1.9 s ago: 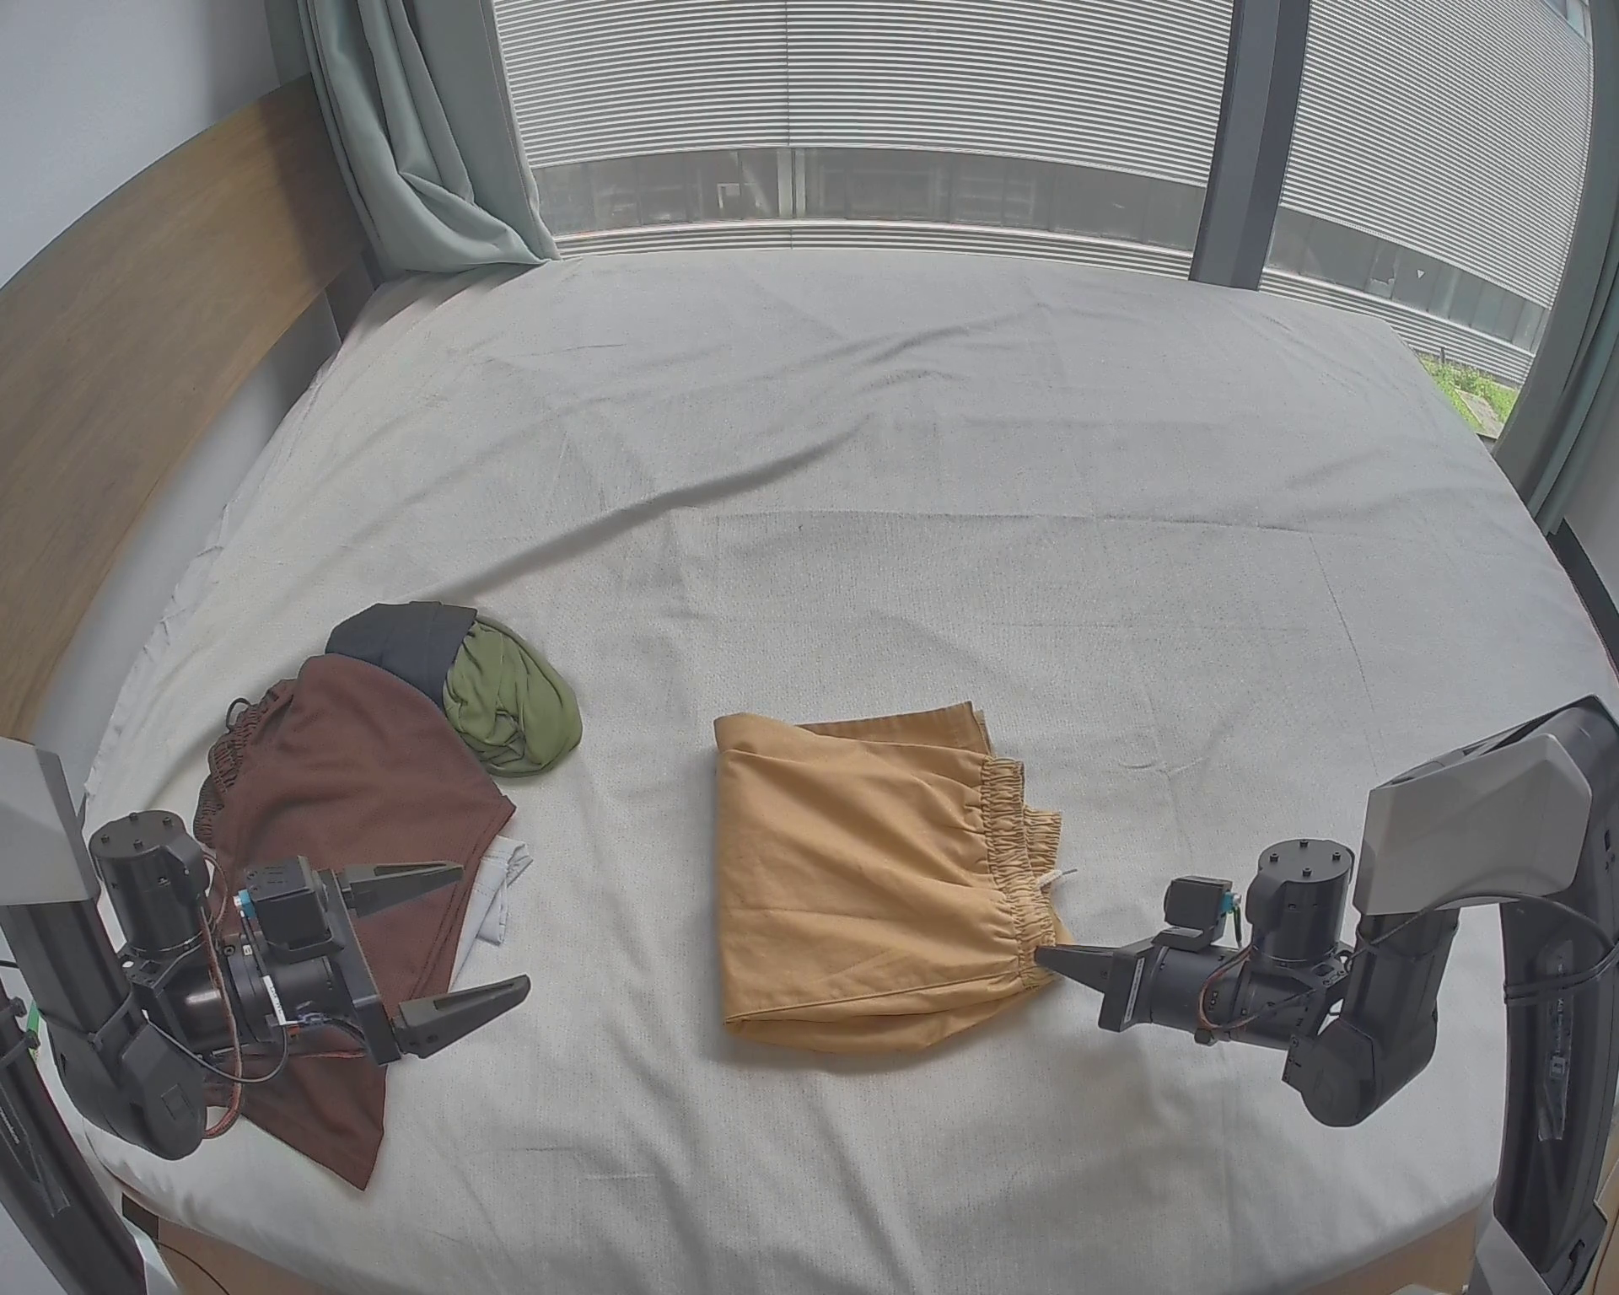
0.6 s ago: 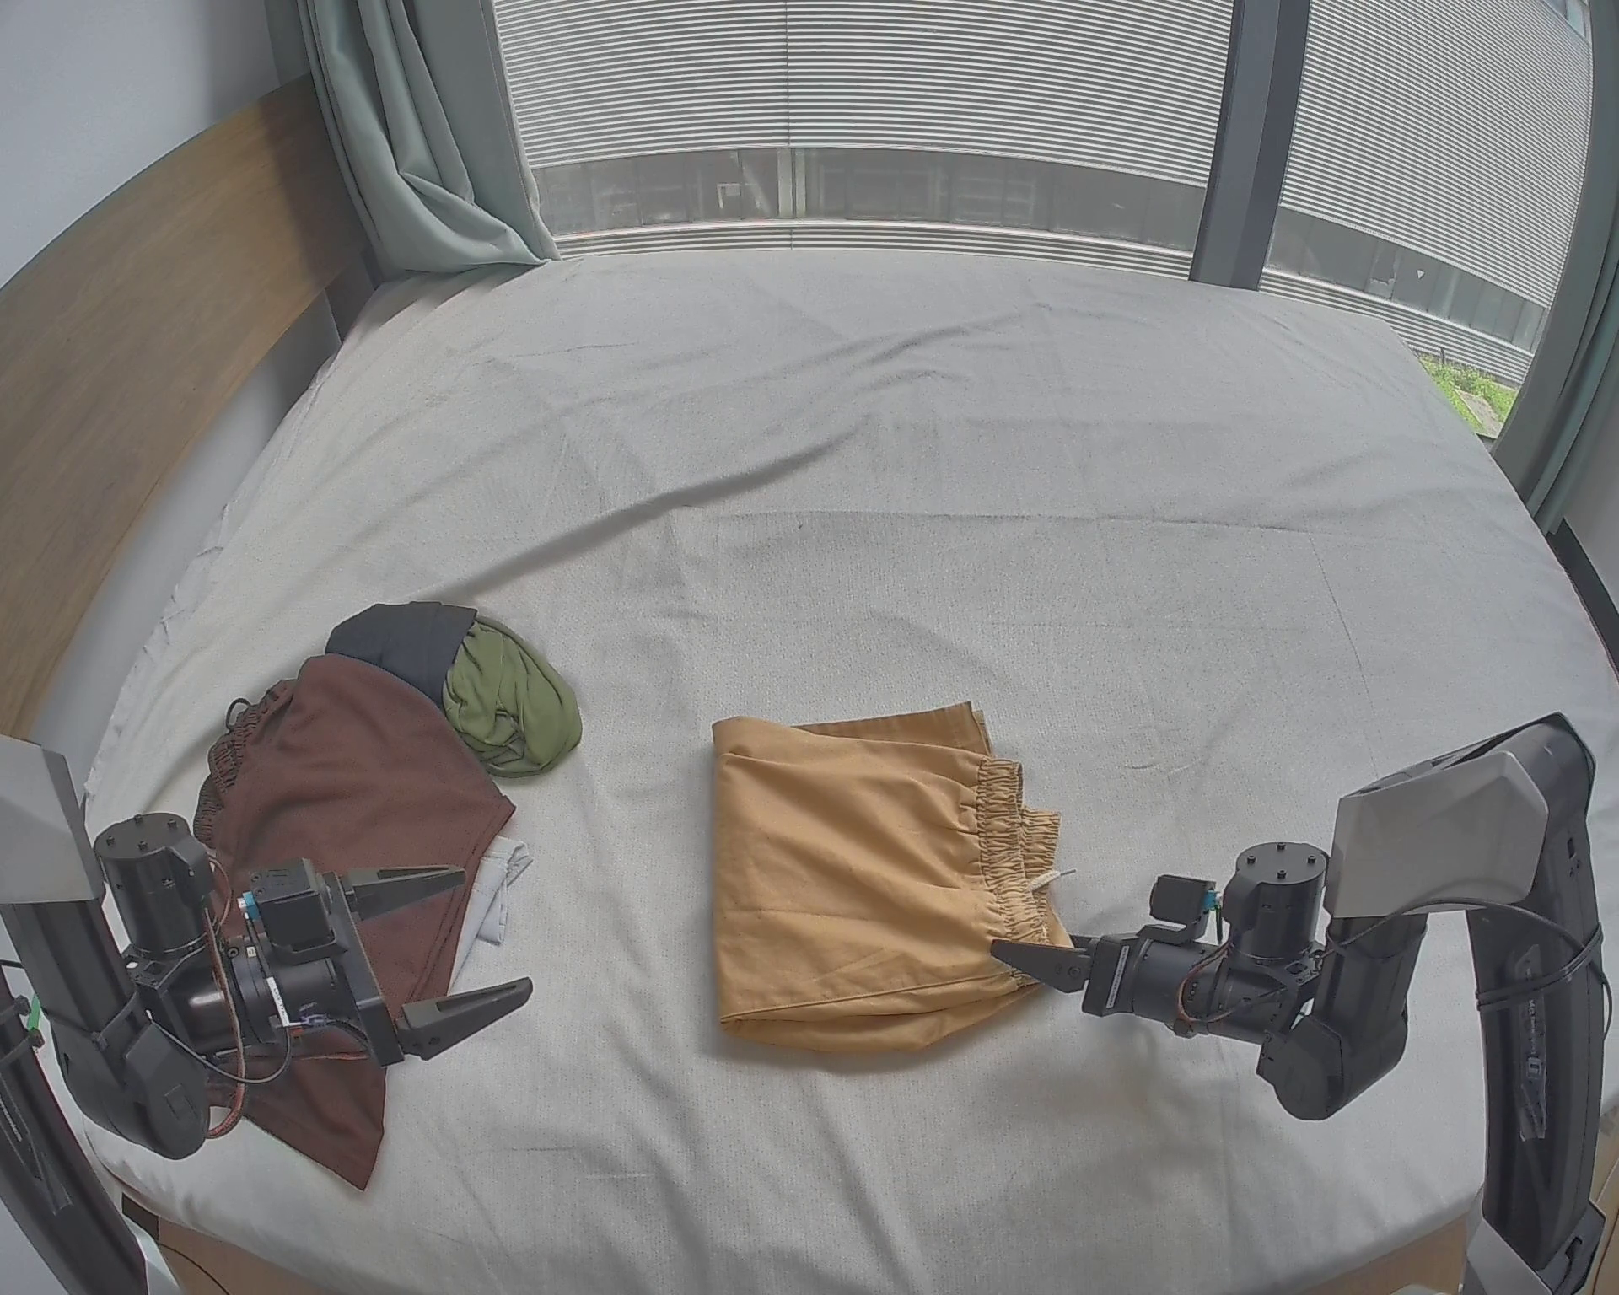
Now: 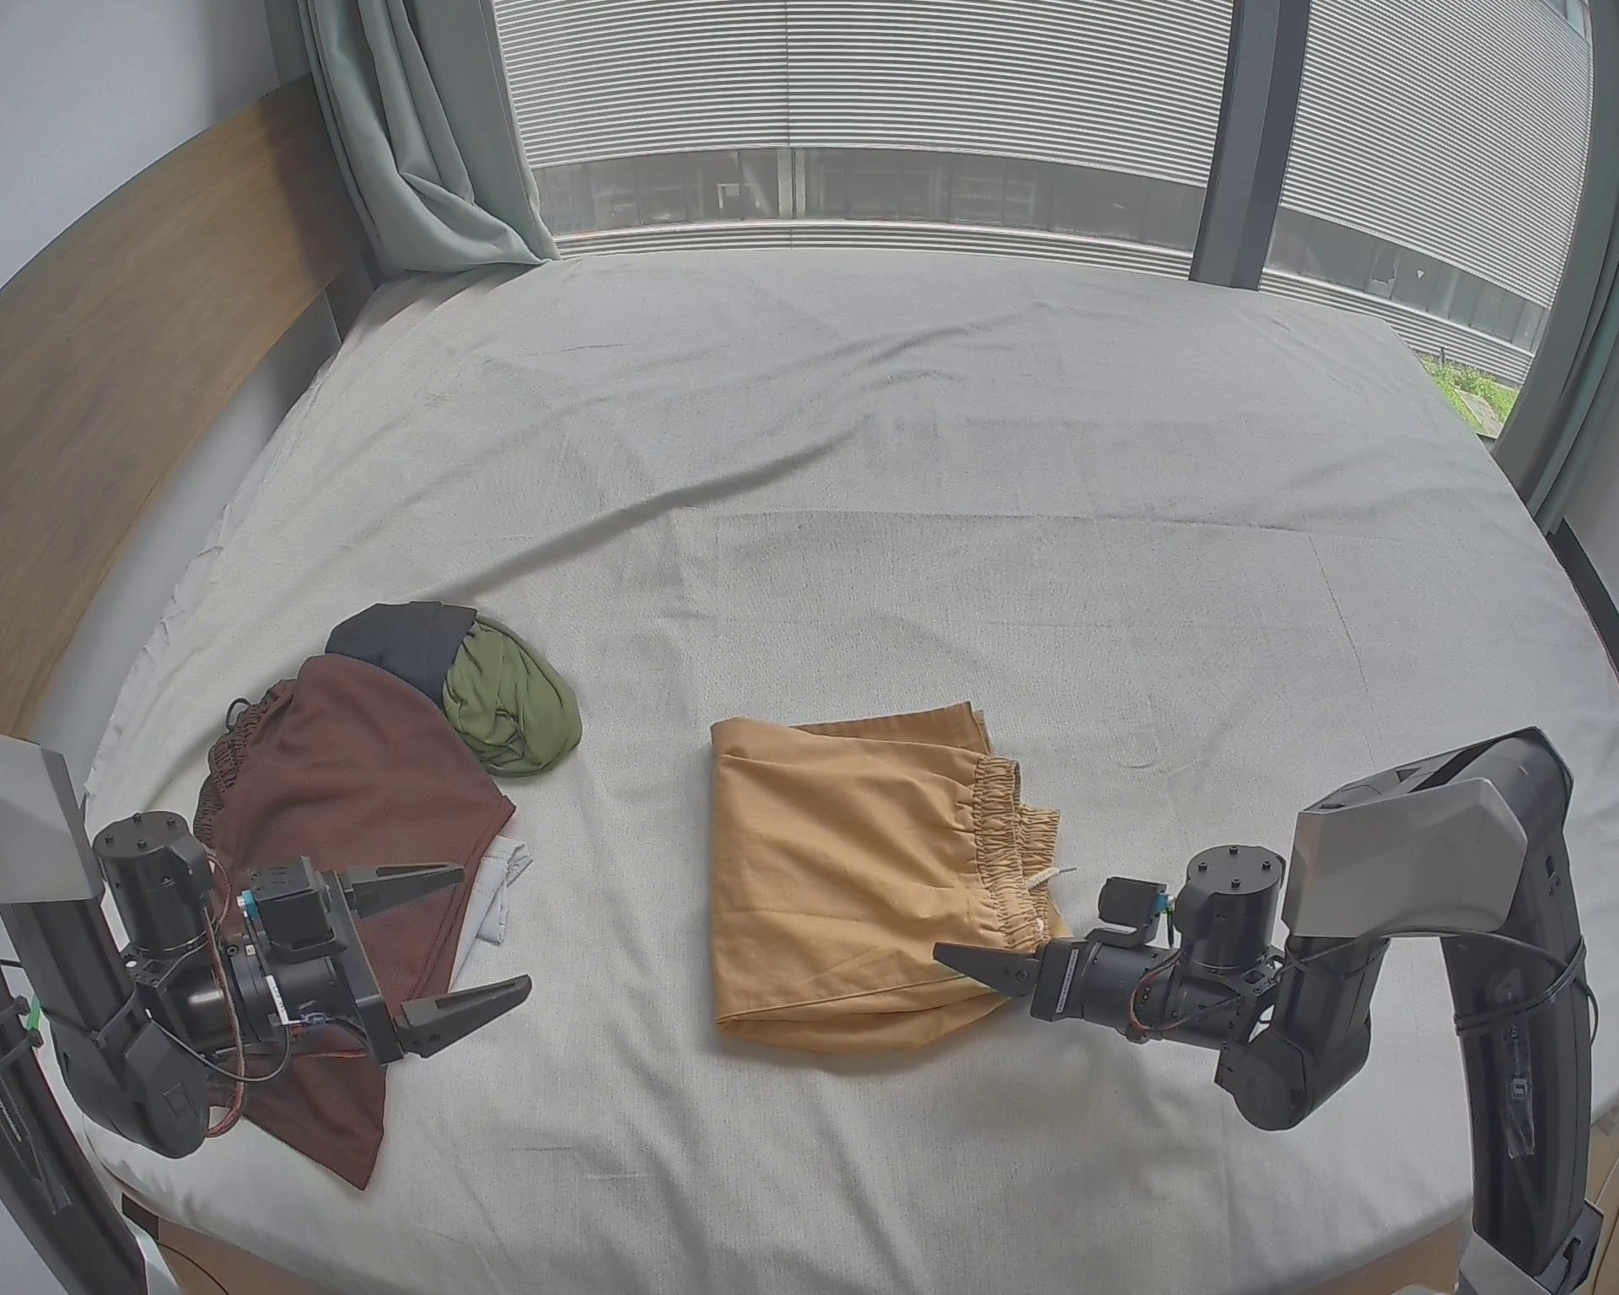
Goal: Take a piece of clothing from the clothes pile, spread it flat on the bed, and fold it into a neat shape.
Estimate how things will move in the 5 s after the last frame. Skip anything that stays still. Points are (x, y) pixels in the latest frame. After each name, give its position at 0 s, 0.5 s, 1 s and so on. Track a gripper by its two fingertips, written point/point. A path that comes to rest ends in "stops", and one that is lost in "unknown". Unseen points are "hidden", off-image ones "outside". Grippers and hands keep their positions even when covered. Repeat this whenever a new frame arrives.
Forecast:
tan folded shorts: (868, 880) (868, 878) (867, 877) (863, 868) (854, 835) (844, 801) (839, 742) (834, 696) (834, 685) (836, 660) (836, 620)
robot's right gripper: (939, 945)/(1002, 942) (968, 948)/(975, 947) (969, 940)/(977, 940) (945, 904)/(953, 902) (939, 845)/(947, 843) (919, 766)/(927, 764) (911, 679)/(918, 679) (903, 632)/(909, 632) (898, 645)/(904, 645) (899, 605)/(904, 605) (902, 542)/(907, 544)

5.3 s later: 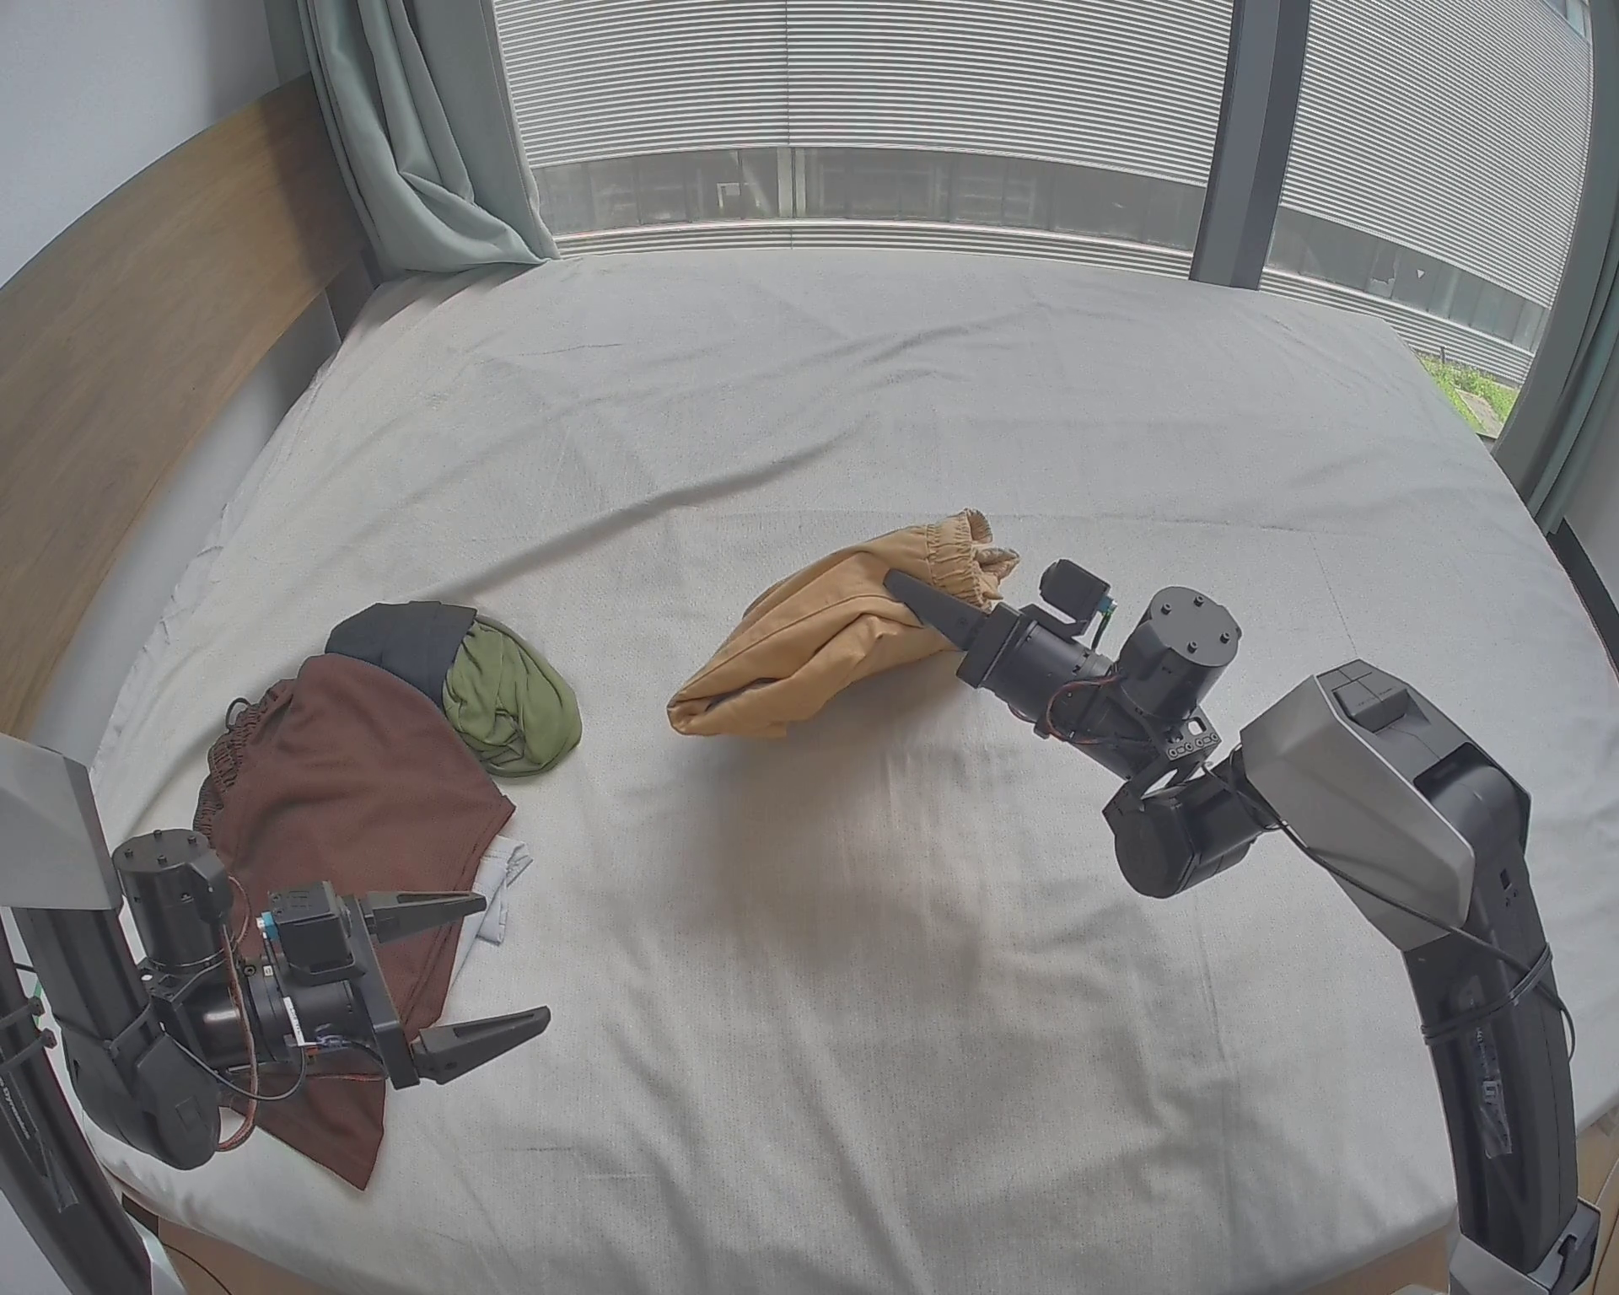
tan folded shorts: (835, 627) (845, 606) (855, 584) (862, 586) (860, 669) (872, 685) (881, 697) stops
robot's right gripper: (894, 574)/(898, 576) (894, 583)/(899, 585) (903, 498)/(908, 500) (919, 547)/(924, 549) (929, 667)/(934, 669) (938, 707)/(943, 708) (934, 715)/(960, 721) (897, 829)/(950, 820) (823, 872)/(879, 853) (840, 722)/(889, 715) (901, 691)/(947, 690)

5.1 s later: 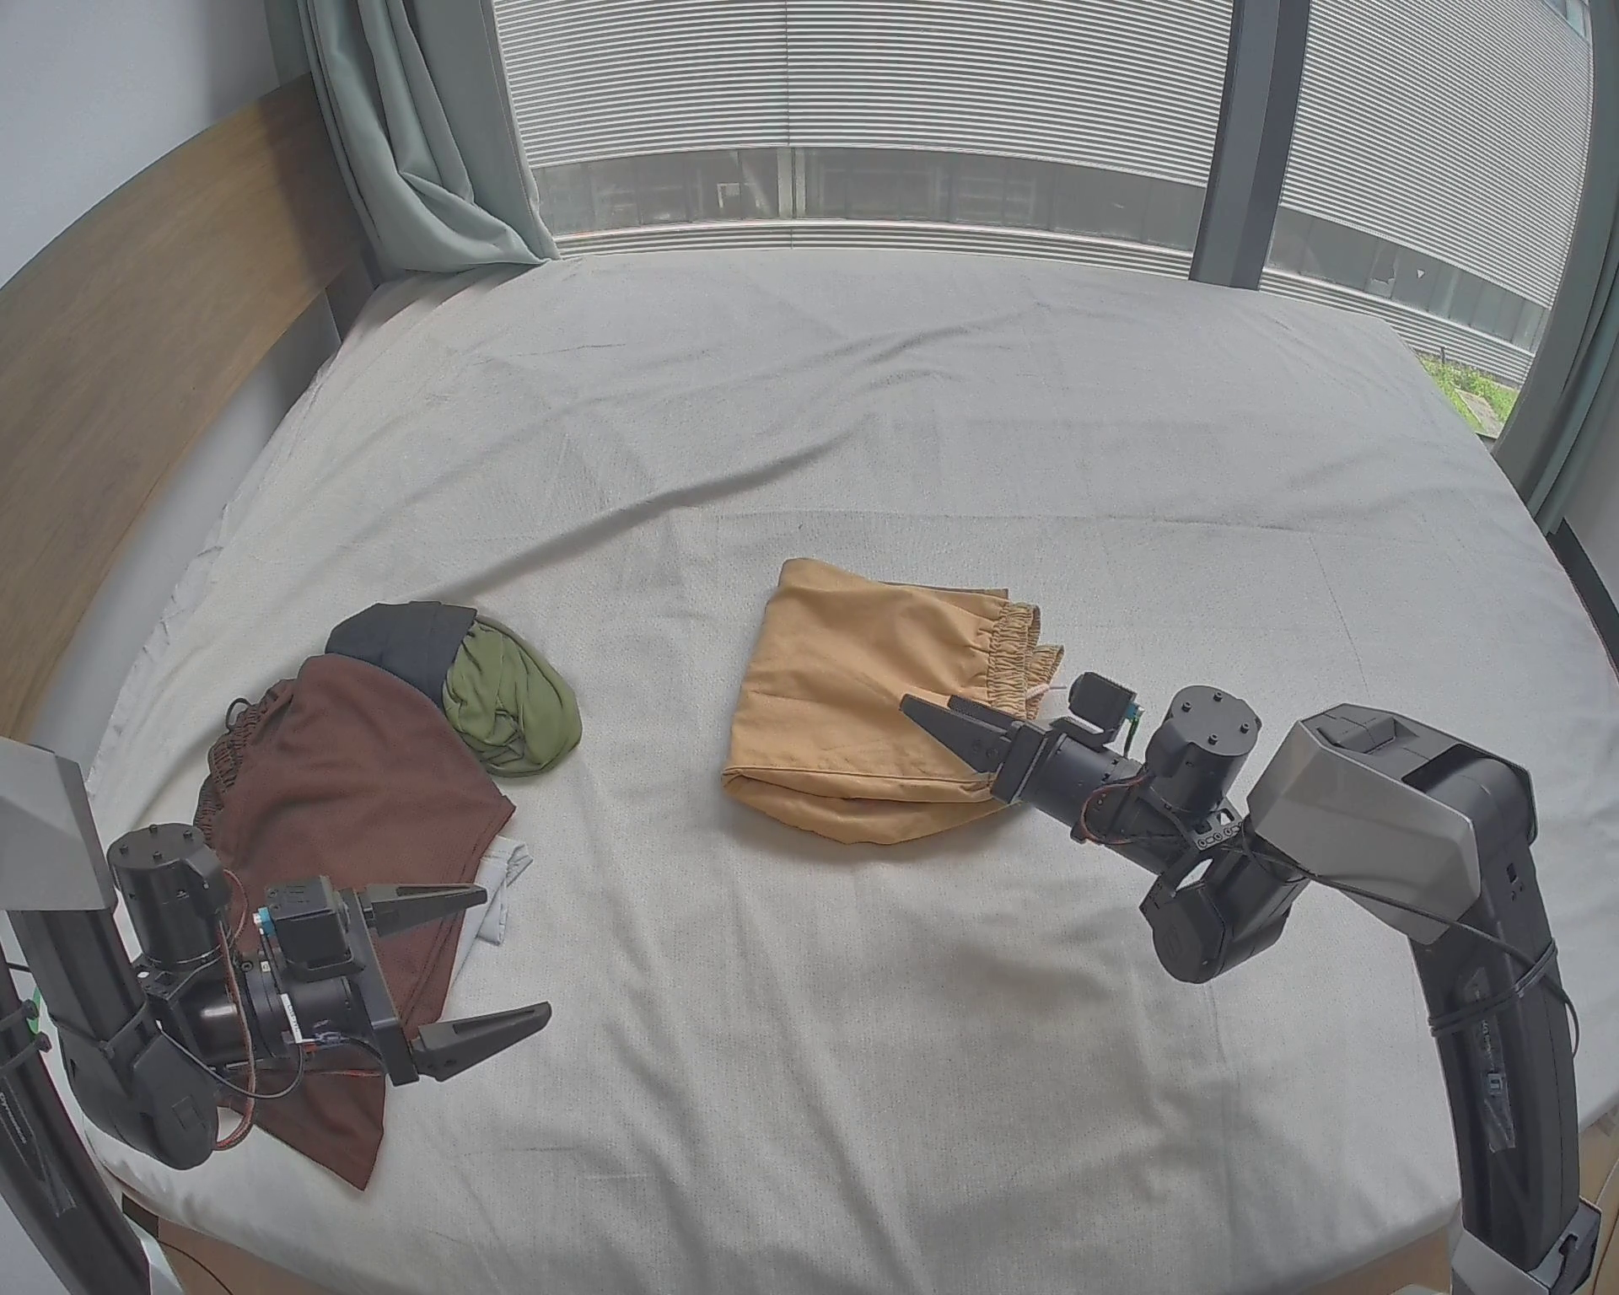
robot's left gripper: (485, 899)/(545, 1011) (485, 900)/(545, 1012) (487, 903)/(547, 1015) (493, 901)/(552, 1017) (525, 899)/(583, 1034) (559, 938)/(612, 1099) (581, 963)/(628, 1169) (568, 1014)/(631, 1263) (420, 1107)/outside (278, 1155)/outside (181, 1158)/outside
robot's right gripper: (907, 699)/(953, 698) (902, 746)/(950, 741) (899, 761)/(950, 748) (929, 674)/(993, 646) (1012, 684)/(1086, 643) (1115, 762)/(1188, 705) (1241, 806)/(1306, 727) (1384, 816)/(1443, 718) (1472, 871)/(1529, 750) (1519, 1019)/(1583, 878) (1489, 1163)/(1571, 1014)

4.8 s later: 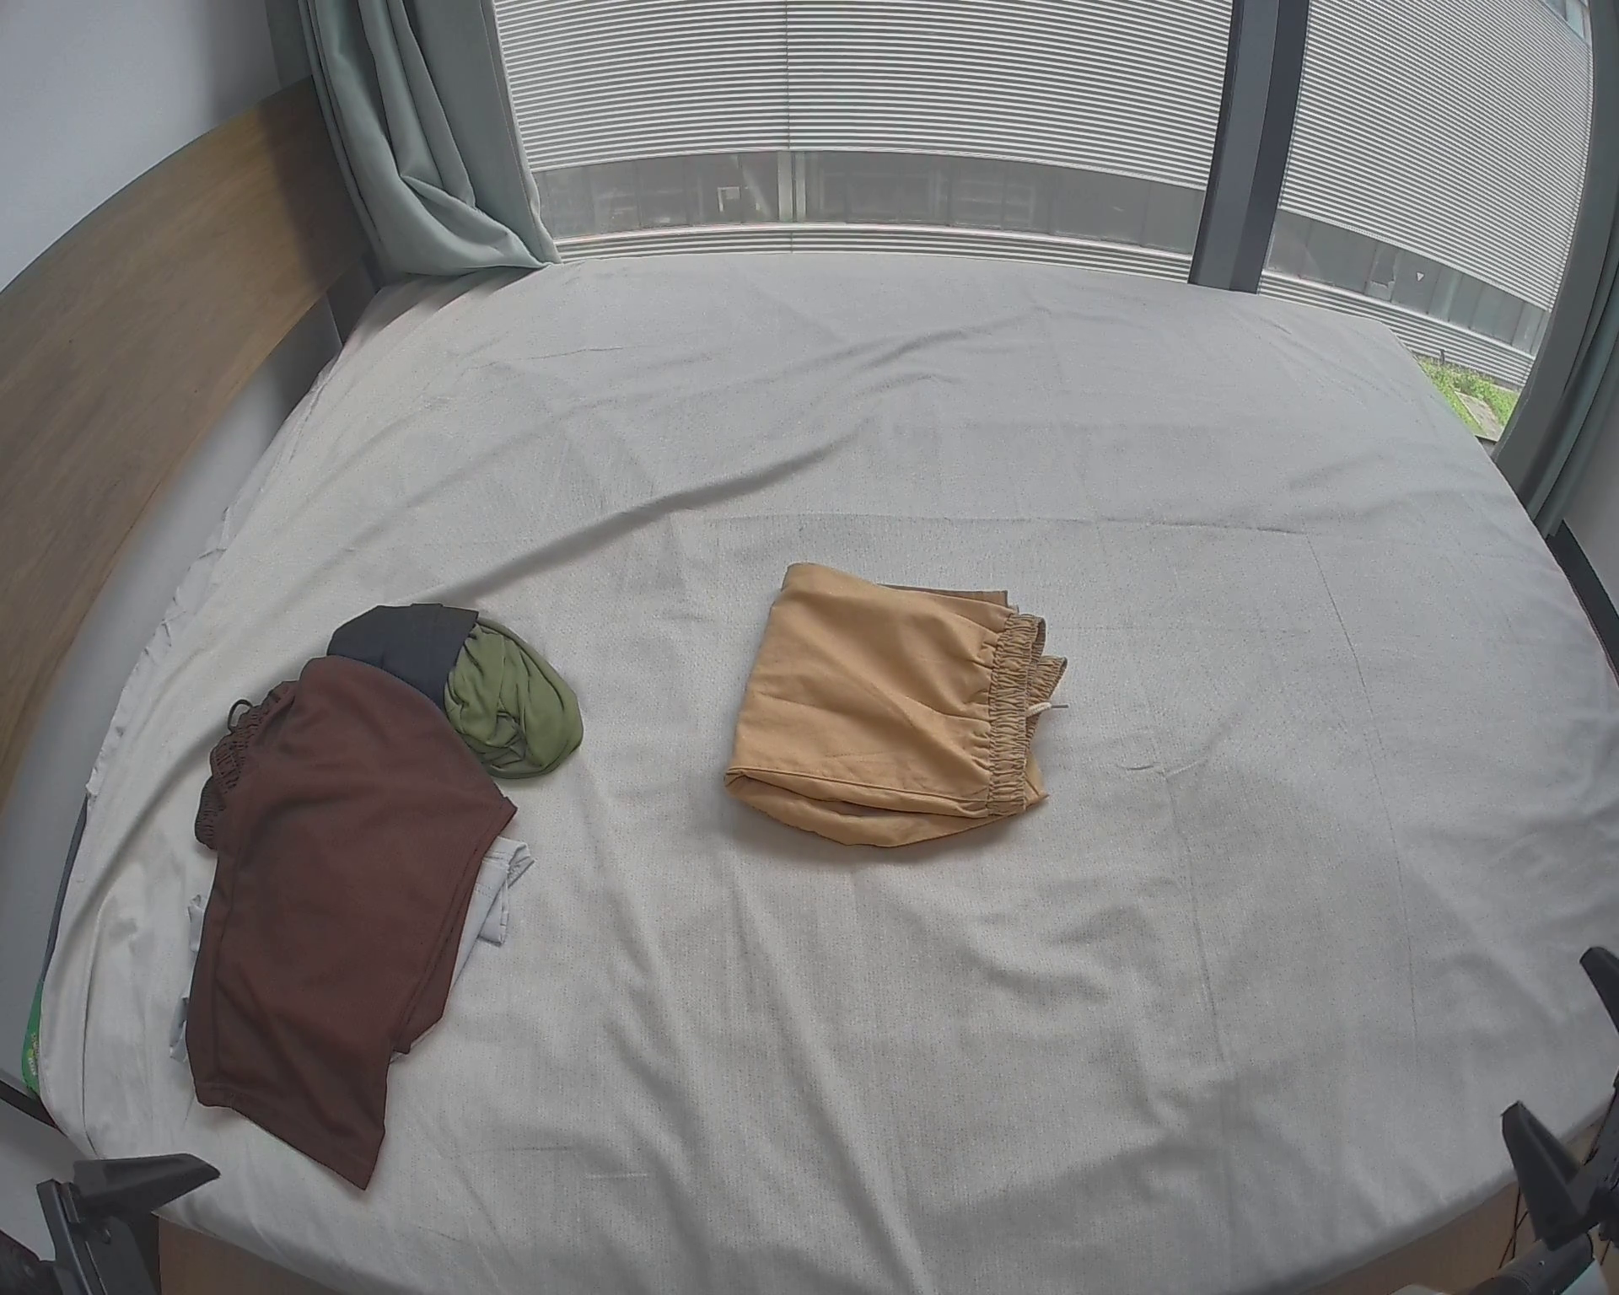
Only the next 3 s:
robot's left gripper: (208, 1166)/outside (156, 1118)/outside (99, 1084)/(218, 1166) (73, 1084)/(190, 1149) stops
robot's right gripper: (1513, 1105)/(1588, 956) (1479, 1170)/(1568, 1037) (1536, 1073)/outside (1515, 1095)/(1605, 1024) stops

